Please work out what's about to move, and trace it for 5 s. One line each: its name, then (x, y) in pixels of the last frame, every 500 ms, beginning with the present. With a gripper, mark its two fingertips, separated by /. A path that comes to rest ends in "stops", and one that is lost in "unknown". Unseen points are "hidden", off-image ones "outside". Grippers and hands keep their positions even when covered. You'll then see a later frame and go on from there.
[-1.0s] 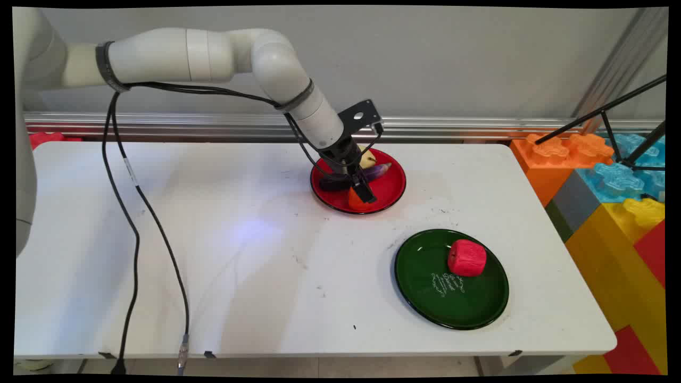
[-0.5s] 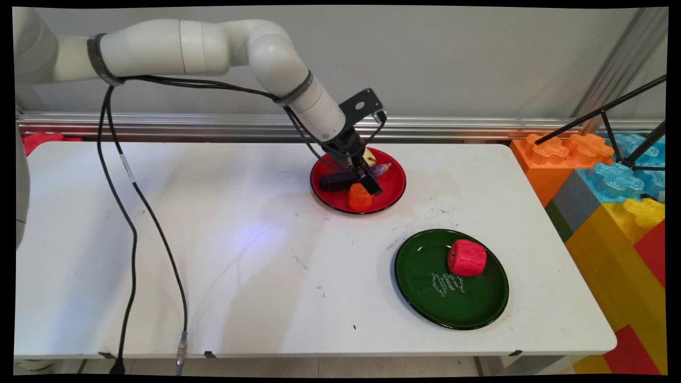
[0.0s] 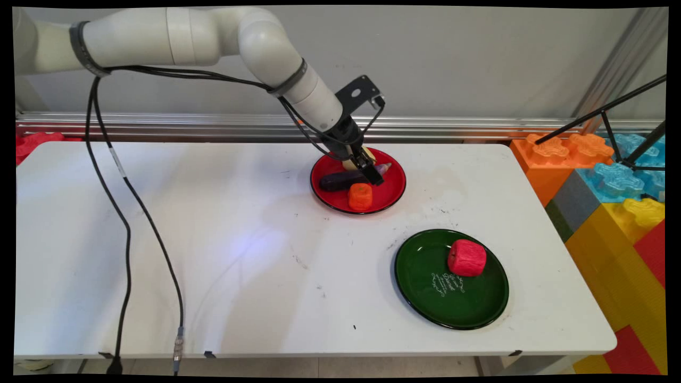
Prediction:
purple eggplant: (354, 177) (354, 177) (354, 177) (354, 177) (354, 177) (354, 177) (354, 177) (354, 177) (360, 170) (368, 161) (373, 163)
black robot gripper: (379, 183)/(364, 164) (366, 171)/(353, 154) (353, 168)/(341, 152) (340, 175)/(330, 158) (335, 183)/(327, 166) (335, 188)/(328, 171) (335, 188)/(328, 173) (333, 186)/(329, 175) (339, 180)/(335, 169) (347, 170)/(342, 159) (351, 172)/(346, 161)

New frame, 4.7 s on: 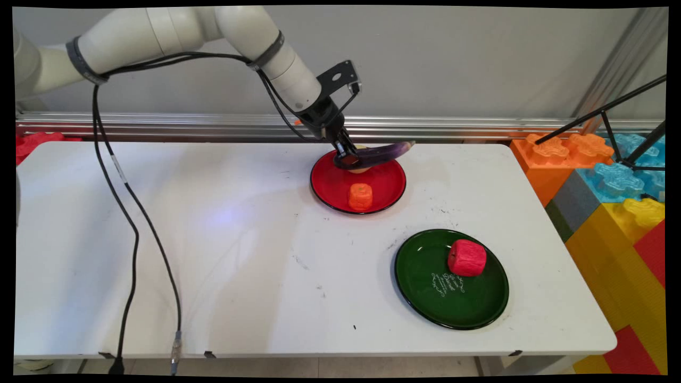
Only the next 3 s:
purple eggplant: (372, 156) (373, 169) (363, 188) (352, 208) (344, 224) (345, 230) (347, 231)
black robot gripper: (351, 165)/(346, 154) (350, 178)/(346, 167) (337, 197)/(335, 186) (324, 217)/(323, 205) (314, 234)/(314, 221) (314, 240)/(315, 227) (316, 243)/(317, 229)

